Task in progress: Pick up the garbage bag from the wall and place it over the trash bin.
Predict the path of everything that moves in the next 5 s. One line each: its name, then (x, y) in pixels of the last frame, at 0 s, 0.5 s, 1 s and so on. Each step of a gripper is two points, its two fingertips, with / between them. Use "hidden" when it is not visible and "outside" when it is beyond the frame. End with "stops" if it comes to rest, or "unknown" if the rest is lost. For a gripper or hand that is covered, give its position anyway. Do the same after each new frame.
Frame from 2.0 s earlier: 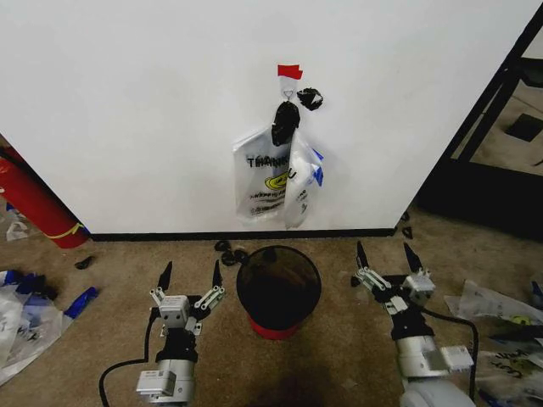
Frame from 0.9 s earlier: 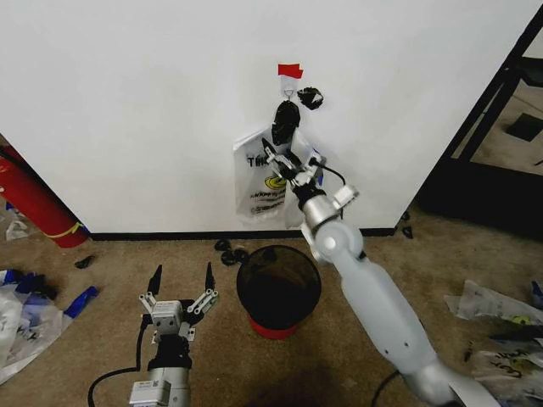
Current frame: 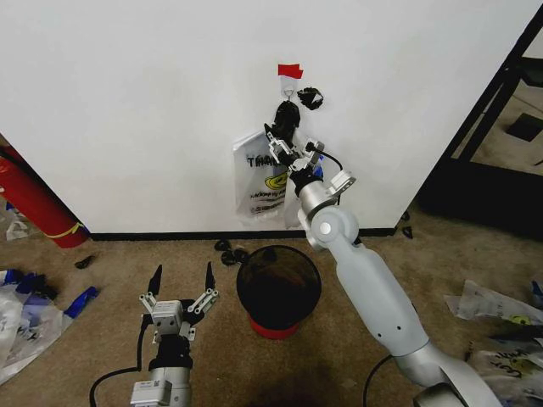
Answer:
translucent plastic bag with blue handles: (281, 176) (281, 176) (282, 178) (282, 177) (291, 186) (301, 201) (299, 210) (297, 219) (301, 210) (298, 201) (298, 199)
robot's left gripper: (163, 267)/(208, 264) (161, 266)/(207, 263) (163, 266)/(209, 263) (170, 269)/(215, 267) (174, 268)/(217, 266) (174, 267)/(218, 266) (175, 268)/(219, 266) (176, 269)/(220, 267) (186, 254)/(228, 256) (241, 213)/(279, 230) (310, 225)/(339, 242)
robot's right gripper: (281, 133)/(269, 127) (282, 130)/(282, 130) (283, 156)/(283, 156) (291, 206)/(291, 206) (298, 252)/(298, 252) (315, 284)/(315, 284) (317, 316)/(317, 316) (312, 333)/(312, 333) (316, 306)/(316, 307) (309, 271)/(309, 271) (314, 271)/(314, 271)

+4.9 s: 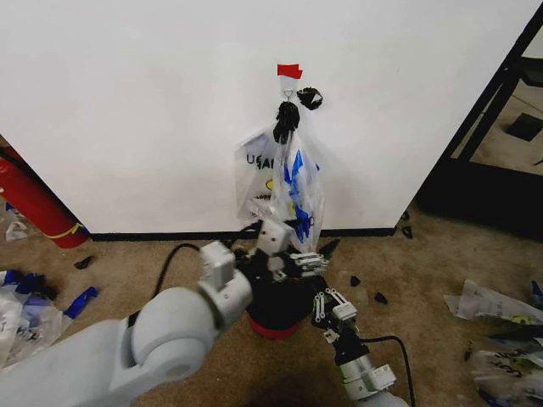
translucent plastic bag with blue handles: (298, 199) (300, 199) (297, 198) (295, 198) (295, 198) (291, 198) (287, 196) (288, 194) stops
robot's left gripper: (303, 222)/(335, 241) (302, 217)/(326, 233) (290, 218)/(311, 232) (282, 218)/(301, 232) (286, 226)/(292, 231) (286, 222)/(286, 222) (271, 211)/(271, 211) (271, 208)/(271, 208) (273, 207)/(273, 207) (272, 207)/(272, 208) (265, 206)/(265, 206)
robot's right gripper: (312, 271)/(312, 271) (320, 275)/(320, 275) (323, 275)/(323, 275) (321, 273)/(321, 273) (320, 273)/(320, 273) (328, 271)/(328, 271) (358, 250)/(340, 256) (338, 206)/(307, 228) (302, 199)/(278, 220) (295, 198)/(286, 205) (311, 190)/(311, 190)

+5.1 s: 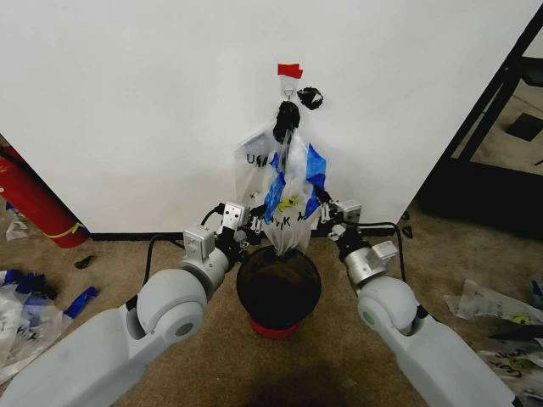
translucent plastic bag with blue handles: (293, 195) (300, 198) (303, 199) (307, 200) (309, 200) (308, 198) (307, 194) (300, 191) (293, 206) (289, 216) (285, 235)
robot's left gripper: (264, 206)/(264, 206) (248, 186)/(269, 197) (290, 207)/(322, 231) (292, 198)/(314, 214) (304, 198)/(320, 214) (296, 204)/(300, 208) (291, 198)/(291, 198) (247, 177)/(247, 177) (232, 220)/(232, 220) (227, 232)/(227, 232) (220, 242)/(220, 242)
robot's right gripper: (317, 188)/(317, 188) (329, 187)/(329, 187) (332, 190)/(332, 190) (340, 189)/(340, 189) (344, 190)/(343, 190) (347, 190)/(346, 190) (351, 191)/(351, 191) (365, 191)/(365, 191) (350, 228)/(350, 228) (354, 236)/(354, 236) (354, 256)/(353, 256)

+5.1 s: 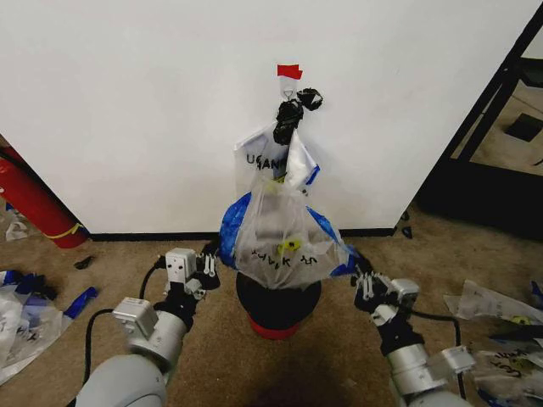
translucent plastic bag with blue handles: (284, 239) (288, 213) (272, 219) (280, 219) (281, 239) (277, 237) (282, 201) (284, 209) (277, 246) (279, 265) (279, 267)
robot's left gripper: (217, 237)/(217, 237) (199, 203)/(199, 203) (167, 192)/(167, 192) (190, 173)/(190, 173) (225, 238)/(225, 238) (214, 249)/(214, 249) (191, 132)/(191, 132) (187, 189)/(187, 189) (192, 218)/(192, 218) (214, 232)/(215, 232) (216, 255)/(216, 255)
robot's right gripper: (356, 251)/(356, 251) (367, 196)/(367, 196) (349, 189)/(349, 189) (366, 192)/(366, 192) (337, 232)/(337, 232) (331, 244)/(331, 244) (362, 177)/(362, 177) (351, 206)/(351, 206) (345, 228)/(345, 228) (328, 229)/(328, 229) (334, 237)/(334, 236)

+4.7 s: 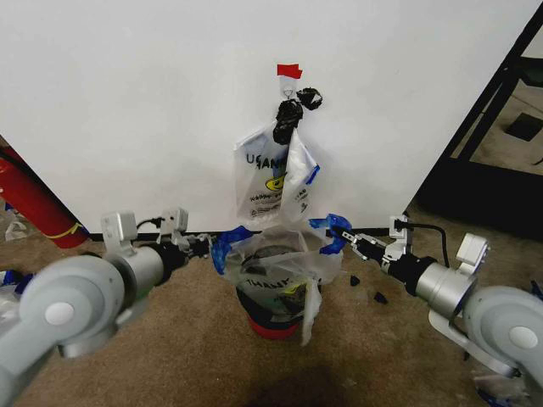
translucent plastic bag with blue handles: (279, 268) (278, 267) (271, 273) (271, 281) (274, 291) (276, 290) (278, 287) (279, 288) (281, 292) stops
robot's left gripper: (219, 234)/(219, 234) (212, 253)/(213, 253) (209, 277)/(209, 277) (203, 308)/(203, 307) (203, 320)/(203, 320) (208, 315)/(208, 315) (223, 312)/(223, 312) (226, 304)/(227, 304) (199, 302)/(219, 300) (171, 281)/(211, 279) (175, 276)/(216, 278)
robot's right gripper: (336, 229)/(336, 229) (327, 241)/(326, 241) (315, 270)/(315, 270) (330, 291)/(330, 291) (331, 307)/(331, 307) (335, 288)/(335, 288) (328, 290)/(328, 290) (328, 288)/(328, 287) (352, 288)/(340, 282) (378, 283)/(348, 279) (380, 289)/(349, 290)

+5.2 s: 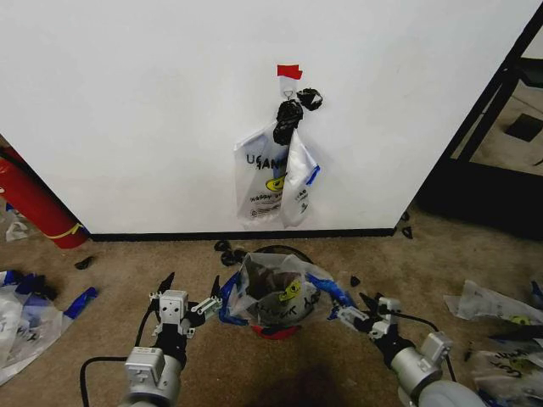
translucent plastic bag with blue handles: (282, 291) (280, 291) (280, 291) (280, 291) (280, 291) (279, 291) (280, 292) (293, 288) (296, 273) (259, 281) (267, 278)
black mesh trash bin with red base: (278, 292) (278, 292) (278, 292) (278, 292) (278, 292) (278, 292) (279, 291) (288, 285) (291, 271) (254, 286) (264, 286)
robot's left gripper: (175, 274)/(217, 277) (174, 275)/(216, 277) (190, 251)/(230, 257) (217, 215)/(249, 230) (268, 213)/(290, 234) (265, 224)/(282, 245) (265, 240)/(275, 251) (278, 247)/(279, 248) (263, 237)/(264, 237) (219, 260)/(220, 260) (227, 268)/(227, 268)
robot's right gripper: (359, 294)/(333, 292) (346, 289)/(320, 313) (352, 272)/(326, 306) (445, 260)/(405, 261) (456, 280)/(415, 277) (448, 279)/(408, 278) (446, 280)/(407, 278) (445, 282)/(406, 280) (438, 277)/(401, 273) (430, 271)/(394, 267) (428, 275)/(391, 272)

